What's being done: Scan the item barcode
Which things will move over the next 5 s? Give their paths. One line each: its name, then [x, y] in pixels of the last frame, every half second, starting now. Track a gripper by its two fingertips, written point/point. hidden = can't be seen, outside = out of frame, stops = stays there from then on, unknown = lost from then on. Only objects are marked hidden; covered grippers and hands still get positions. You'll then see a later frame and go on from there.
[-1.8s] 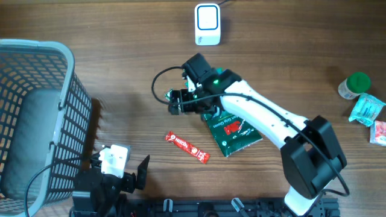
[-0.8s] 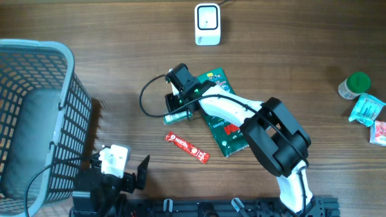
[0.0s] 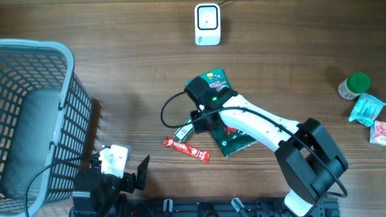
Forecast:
small green and white box: [184, 130] [184, 130] [182, 128] [180, 125] [177, 122] [179, 121] [196, 107] [223, 91] [241, 82] stops
robot's right gripper: [203, 126]/[203, 125] [203, 128]/[203, 128] [181, 111]/[182, 111] [179, 129]/[201, 116] [177, 141]/[192, 124] [185, 131]/[189, 128] [202, 117]/[206, 116] [218, 101]/[223, 100] [231, 61]/[253, 58] [249, 65]/[265, 78] [245, 72]/[258, 83]

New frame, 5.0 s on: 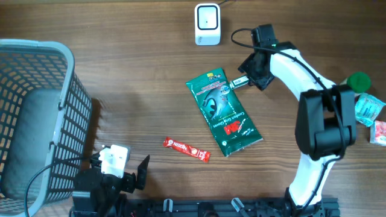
small green and white box: [242, 81] [242, 84] [215, 77] [208, 82] [207, 82] [209, 88] [209, 91] [207, 91] [202, 90] [200, 90] [202, 93]
green 3M gloves packet: [224, 112] [223, 113] [223, 113] [221, 113] [221, 113] [221, 113] [221, 113] [220, 113] [217, 115] [217, 116] [216, 119]
robot's right gripper: [245, 72]/[258, 83] [250, 75]/[251, 75] [222, 67]/[224, 70] [206, 70]/[215, 77] [215, 63]/[215, 64] [217, 96]/[217, 96] [231, 76]/[231, 76] [218, 94]/[219, 94] [205, 98]/[205, 98] [205, 71]/[206, 71] [208, 78]/[208, 78]

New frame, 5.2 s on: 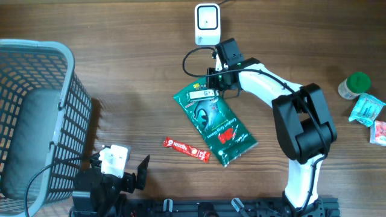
small green and white box: [203, 95] [205, 106] [203, 106] [203, 106] [206, 102] [204, 99] [201, 103] [207, 100] [219, 90] [231, 79] [228, 80]
green 3M gloves packet: [215, 121] [212, 130] [212, 130] [212, 130] [213, 128] [210, 127] [207, 130] stops
robot's right gripper: [210, 84]/[211, 84] [217, 105]/[219, 105] [202, 118]/[225, 105] [201, 117]/[214, 106] [210, 111]/[221, 105] [207, 108]/[215, 104] [204, 113]/[207, 113] [212, 122]/[215, 121] [228, 56]/[234, 55] [247, 59]/[264, 67] [242, 71]/[247, 77]

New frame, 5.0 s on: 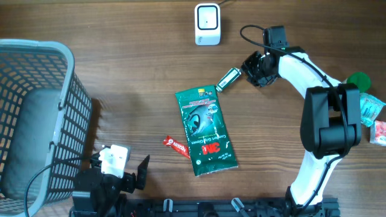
small green and white box: [228, 80] [226, 81] [226, 86] [230, 63] [247, 58] [227, 78] [224, 87] [224, 87] [225, 89] stops
robot's right gripper: [242, 71]/[247, 77] [230, 68]/[243, 79] [238, 76]/[238, 76] [244, 49]/[245, 49] [267, 44]/[268, 44] [240, 69]/[240, 69] [226, 72]/[241, 78] [222, 72]/[223, 72] [226, 84]/[227, 84] [237, 95]/[238, 95] [226, 106]/[226, 106]

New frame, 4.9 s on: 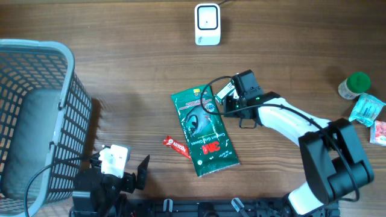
small green and white box: [227, 90] [223, 86] [224, 86] [224, 86] [223, 85] [217, 82] [217, 89] [221, 36] hidden hidden hidden
robot's right gripper: [230, 108]/[230, 108] [214, 88]/[215, 88] [221, 95]/[237, 75] [226, 95]/[238, 76] [233, 90]/[234, 89] [225, 88]/[226, 88] [227, 96]/[228, 96] [232, 49]/[235, 48] [226, 28]/[229, 27] [293, 48]/[296, 49] [329, 53]/[352, 72]

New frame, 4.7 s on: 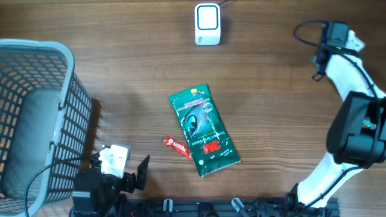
green 3M gloves packet: [204, 130] [204, 130] [204, 130] [203, 130] [196, 127] [197, 124] [213, 127] [228, 130] [221, 130] [218, 111] [232, 87]
robot's right gripper: [335, 65]/[337, 67] [295, 41]/[314, 64] [174, 123]/[201, 114] [195, 129]/[197, 128] [189, 134]/[189, 133] [183, 125]/[184, 125] [212, 111]/[216, 112] [228, 127]/[256, 127] [230, 123]/[231, 124] [220, 123]/[220, 124] [237, 95]/[237, 96]

